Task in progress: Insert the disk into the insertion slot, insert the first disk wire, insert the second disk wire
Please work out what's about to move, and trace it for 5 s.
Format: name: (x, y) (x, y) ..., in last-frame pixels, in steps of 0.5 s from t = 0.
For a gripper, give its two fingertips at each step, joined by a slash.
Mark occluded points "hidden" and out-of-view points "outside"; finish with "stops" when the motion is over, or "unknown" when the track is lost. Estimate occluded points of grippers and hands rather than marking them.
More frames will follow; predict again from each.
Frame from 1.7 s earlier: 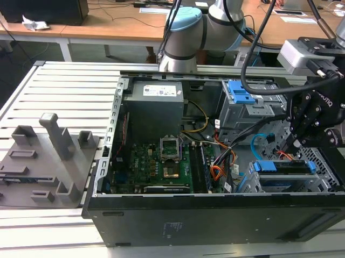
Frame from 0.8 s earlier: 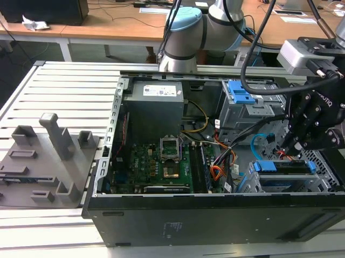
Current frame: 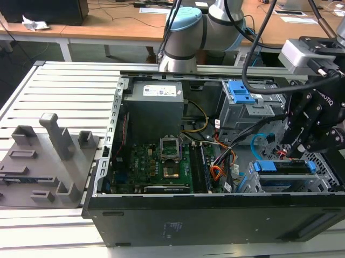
gripper: (286, 142)/(293, 154) (288, 138)/(296, 149) (286, 132)/(292, 143) (283, 128)/(290, 138) (283, 128)/(290, 138) (281, 128)/(290, 138) (271, 129)/(279, 140) (266, 133)/(273, 144) (265, 134)/(273, 144) (268, 138)/(270, 141) (269, 140)/(271, 142)

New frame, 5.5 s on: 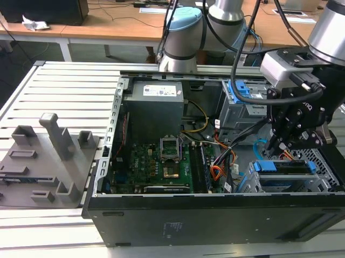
blue SATA data cable: (261, 149) (263, 150) (265, 151) (267, 151) (267, 151) (268, 151) (269, 151) (270, 151) (271, 150) stops
gripper: (274, 149)/(276, 152) (277, 153)/(280, 156) (279, 155)/(281, 157) (281, 156)/(283, 159) stops

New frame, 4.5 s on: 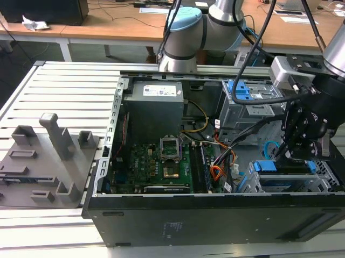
gripper: (282, 156)/(283, 159) (283, 156)/(283, 159) (284, 156)/(285, 159) (286, 156)/(287, 159) (286, 156)/(287, 159) (286, 156)/(287, 159) (286, 159)/(288, 161) (286, 160)/(287, 162) (285, 158)/(287, 163) (294, 147)/(297, 153) (294, 146)/(297, 152)

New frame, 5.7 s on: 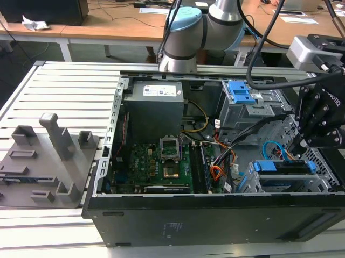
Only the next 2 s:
gripper: (296, 148)/(296, 148) (293, 148)/(293, 149) (286, 149)/(286, 149) (278, 149)/(278, 149) (277, 149)/(278, 149)

